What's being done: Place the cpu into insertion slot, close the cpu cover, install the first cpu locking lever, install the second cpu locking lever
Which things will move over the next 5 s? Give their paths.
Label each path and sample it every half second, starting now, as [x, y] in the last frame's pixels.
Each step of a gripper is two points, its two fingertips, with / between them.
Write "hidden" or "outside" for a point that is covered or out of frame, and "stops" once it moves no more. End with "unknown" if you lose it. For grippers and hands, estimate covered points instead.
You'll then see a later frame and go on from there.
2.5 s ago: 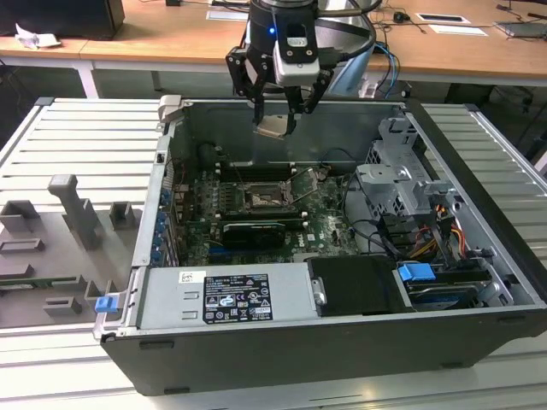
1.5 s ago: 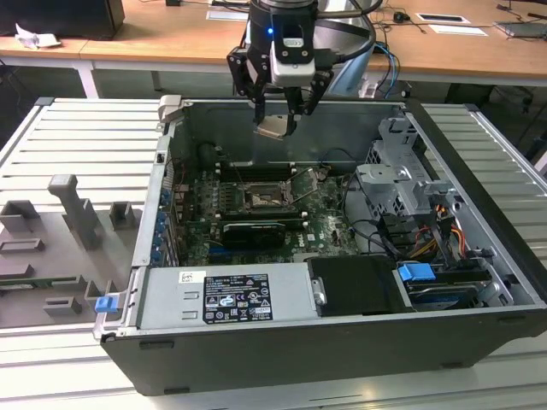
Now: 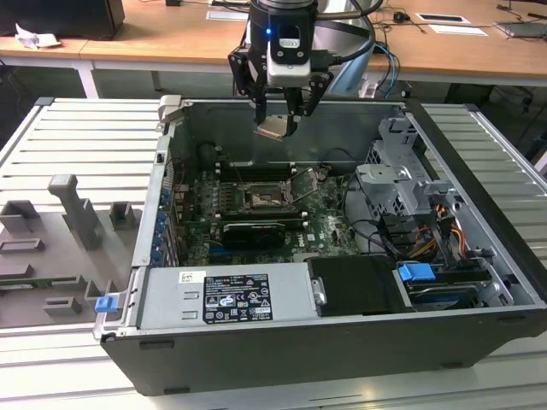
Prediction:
gripper: [289, 137]/[263, 128] [289, 138]/[263, 128] [289, 138]/[263, 128] [289, 138]/[263, 128] [289, 138]/[264, 128] [289, 139]/[264, 129] [289, 141]/[264, 130] [288, 143]/[264, 131] [288, 145]/[266, 132] [288, 146]/[267, 133] [287, 149]/[269, 135]

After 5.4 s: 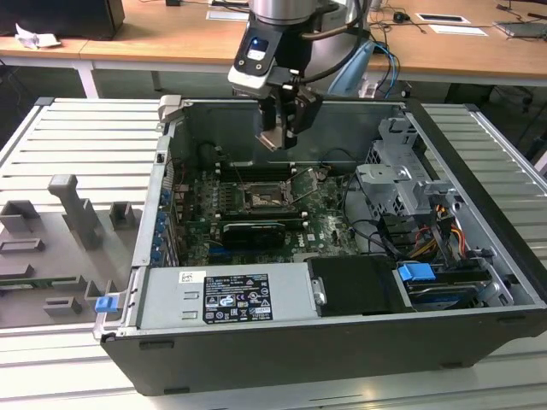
silver CPU chip: [277, 137] [277, 138] [277, 140] [277, 142] [276, 144] [275, 146] [275, 148] [275, 150] [275, 153] stops
gripper: [287, 151]/[270, 136] [286, 154]/[272, 137] [286, 155]/[273, 138] [286, 157]/[273, 140] [285, 158]/[273, 141] [284, 161]/[271, 144] [284, 162]/[272, 145] [283, 164]/[273, 147] [282, 167]/[274, 149] [281, 169]/[275, 151] [281, 171]/[274, 153]

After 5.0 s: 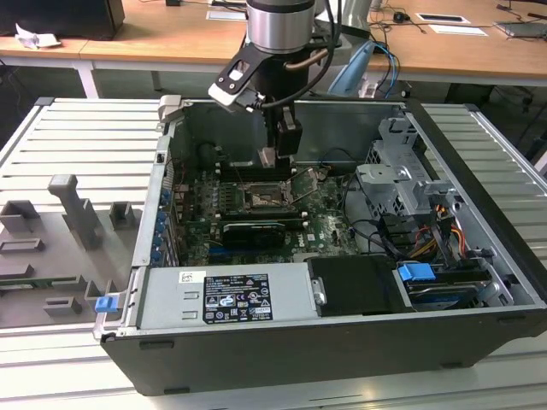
silver CPU chip: [275, 156] [275, 159] [275, 162] [275, 165] [275, 166] [275, 167] [275, 169] [275, 170] [275, 172] stops
gripper: [281, 171]/[274, 153] [280, 174]/[275, 156] [280, 178]/[276, 160] [279, 179]/[276, 161] [279, 181]/[276, 163] [279, 182]/[275, 163] [279, 183]/[275, 165] [279, 185]/[275, 167] [279, 186]/[275, 168] stops

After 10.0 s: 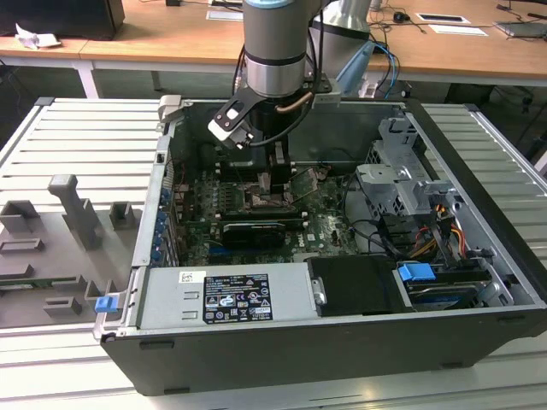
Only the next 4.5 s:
silver CPU chip: [273, 183] [272, 184] [271, 186] [271, 187] [270, 188] [269, 190] [268, 191] stops
gripper: [277, 196]/[273, 178] [275, 198]/[273, 180] [272, 200]/[270, 182] [272, 201]/[270, 183] [272, 202]/[269, 184] [270, 203]/[268, 186] [269, 204]/[266, 187] [268, 207]/[266, 189] stops

